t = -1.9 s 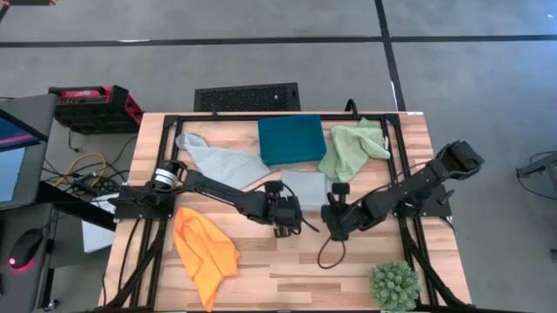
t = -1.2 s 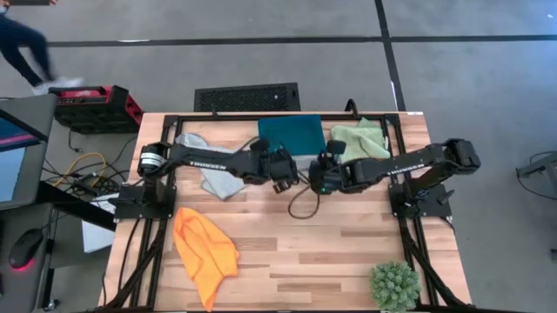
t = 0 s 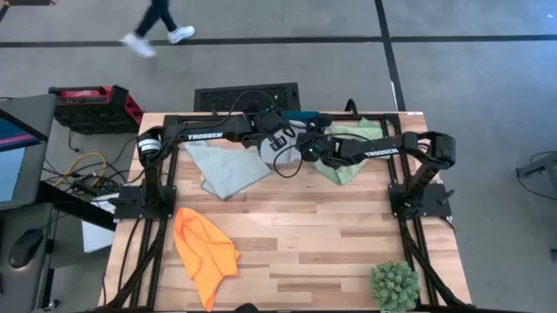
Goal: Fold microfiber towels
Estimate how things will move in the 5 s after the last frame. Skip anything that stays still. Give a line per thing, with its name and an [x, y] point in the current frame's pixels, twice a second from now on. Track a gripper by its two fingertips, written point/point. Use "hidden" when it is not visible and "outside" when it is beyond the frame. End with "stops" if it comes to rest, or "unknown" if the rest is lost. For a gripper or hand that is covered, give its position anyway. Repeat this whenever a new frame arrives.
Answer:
folded light gray towel: [285, 143] [286, 135] [289, 134] [289, 133] [290, 133] [290, 133] [293, 131] stops
robot's left gripper: [270, 119]/[270, 119] [270, 112]/[270, 112] [271, 118]/[271, 118] [271, 119]/[271, 119] [271, 122]/[271, 122] [268, 116]/[269, 118] [265, 113]/[269, 118] [272, 124]/[275, 130] [252, 145]/[256, 152] [230, 190]/[234, 197] [204, 220]/[208, 227]
robot's right gripper: [311, 125]/[311, 125] [312, 115]/[312, 115] [311, 118]/[311, 118] [310, 119]/[311, 118] [309, 122]/[309, 122] [310, 122]/[311, 120] [313, 120]/[315, 113] [316, 122]/[322, 114] [305, 170]/[304, 160] [296, 190]/[296, 181] [296, 208]/[295, 199]

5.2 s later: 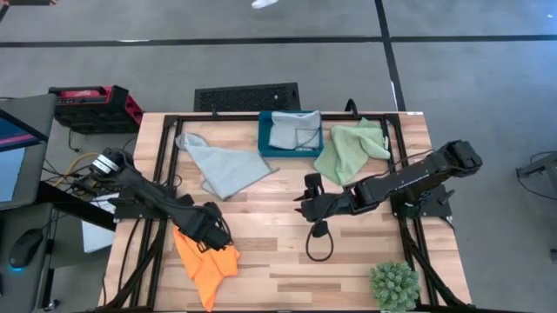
orange towel: [205, 254] [205, 254] [205, 254] [205, 253] [214, 249] [225, 244] [232, 239] [235, 236] [236, 230] stops
robot's left gripper: [194, 220]/[198, 227] [185, 217]/[188, 223] [188, 221]/[190, 226] [202, 217]/[202, 217] [217, 201]/[217, 201] [226, 192]/[226, 192] [232, 193]/[232, 193] [240, 192]/[240, 192] [241, 186]/[241, 186] stops
robot's right gripper: [295, 209]/[294, 200] [295, 208]/[294, 198] [295, 207]/[294, 198] [293, 207]/[292, 198] [278, 219]/[277, 210] [264, 226]/[264, 218] [257, 216]/[257, 208] [255, 213]/[255, 205] [266, 229]/[265, 222] [275, 237]/[274, 230] [281, 238]/[280, 231]

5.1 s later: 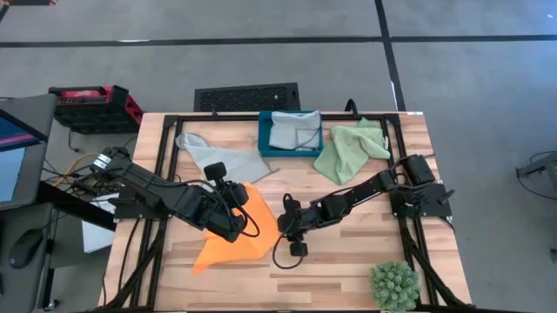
orange towel: [238, 229] [248, 224] [264, 211] [281, 190] [286, 172] [286, 152] [286, 170] [280, 198] [279, 204] [277, 210] [276, 217]
robot's left gripper: [242, 185]/[242, 185] [242, 186]/[242, 186] [234, 181]/[234, 181] [237, 163]/[237, 163] [241, 150]/[241, 150] [238, 125]/[238, 125] [241, 168]/[241, 168] [244, 216]/[244, 216] [240, 257]/[240, 257] [237, 268]/[237, 268] [236, 233]/[236, 233]
robot's right gripper: [281, 238]/[280, 232] [286, 229]/[286, 229] [307, 202]/[307, 202] [324, 168]/[324, 168] [327, 150]/[327, 150] [335, 124]/[335, 123] [332, 169]/[332, 168] [330, 220]/[330, 220] [321, 263]/[321, 262] [322, 264]/[322, 264] [318, 218]/[318, 218]

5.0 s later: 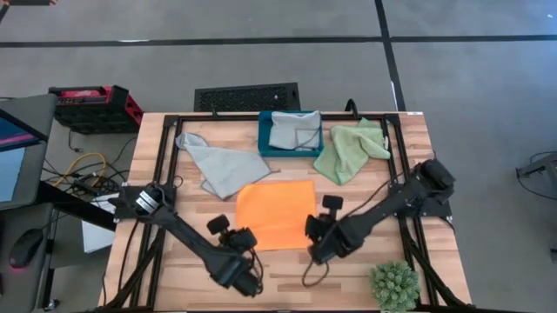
orange towel: [276, 217] [276, 213] [276, 210] [276, 207] [275, 205] [273, 204] [273, 204] [273, 204] [273, 204] [275, 203] [281, 201]
robot's left gripper: [236, 233]/[236, 233] [235, 207]/[235, 207] [234, 198]/[234, 198] [234, 188]/[236, 191] [232, 188]/[236, 193] [232, 224]/[235, 230] [246, 235]/[246, 242] [238, 229]/[238, 235] [236, 226]/[236, 232] [235, 218]/[236, 218] [267, 207]/[267, 207]
robot's right gripper: [318, 218]/[318, 218] [316, 190]/[316, 190] [315, 182]/[315, 181] [313, 180]/[315, 174] [313, 178]/[318, 168] [315, 195]/[319, 184] [315, 210]/[318, 198] [314, 215]/[316, 203] [314, 214]/[316, 202] [316, 213]/[318, 201] [323, 208]/[325, 196]

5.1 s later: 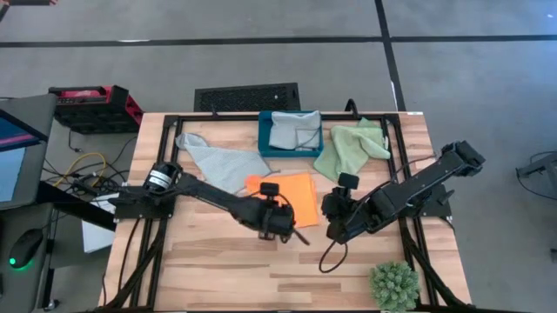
robot's left gripper: [276, 206]/[276, 206] [301, 198]/[301, 198] [310, 201]/[310, 201] [312, 203]/[311, 207] [307, 201]/[307, 210] [281, 195]/[281, 204] [280, 187]/[280, 195] [274, 185]/[274, 193] [269, 197]/[269, 205] [268, 213]/[269, 222] [268, 220]/[270, 228]
robot's right gripper: [324, 207]/[327, 195] [329, 204]/[332, 192] [329, 204]/[332, 192] [329, 204]/[331, 192] [329, 204]/[331, 193] [325, 226]/[325, 215] [318, 227]/[319, 217] [314, 228]/[314, 219] [315, 217]/[316, 208] [315, 205]/[317, 196] [317, 198]/[318, 189]

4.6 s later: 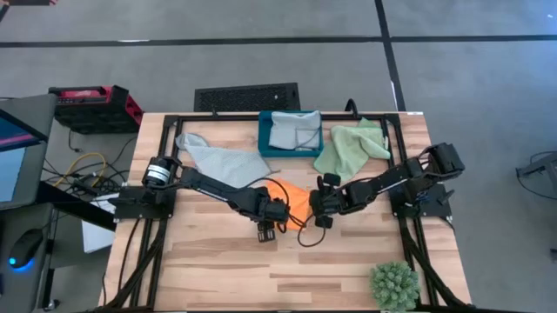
orange towel: [289, 205] [290, 207] [291, 209] [291, 209] [290, 208] [290, 208] [289, 208] [292, 195] [295, 182] [297, 159] [294, 145]
robot's left gripper: [268, 215]/[269, 224] [269, 220]/[271, 229] [269, 219]/[268, 228] [266, 219]/[265, 228] [265, 217]/[264, 226] [265, 219]/[265, 227] [264, 220]/[264, 224] [267, 216]/[267, 216] [269, 189]/[269, 189] [269, 149]/[269, 149] [274, 124]/[274, 124]
robot's right gripper: [315, 203]/[317, 194] [317, 199]/[319, 190] [314, 231]/[312, 221] [306, 238]/[304, 229] [308, 236]/[306, 226] [306, 236]/[304, 226] [307, 228]/[307, 224] [310, 220]/[310, 219] [314, 188]/[314, 187] [318, 150]/[318, 150] [323, 127]/[323, 127]

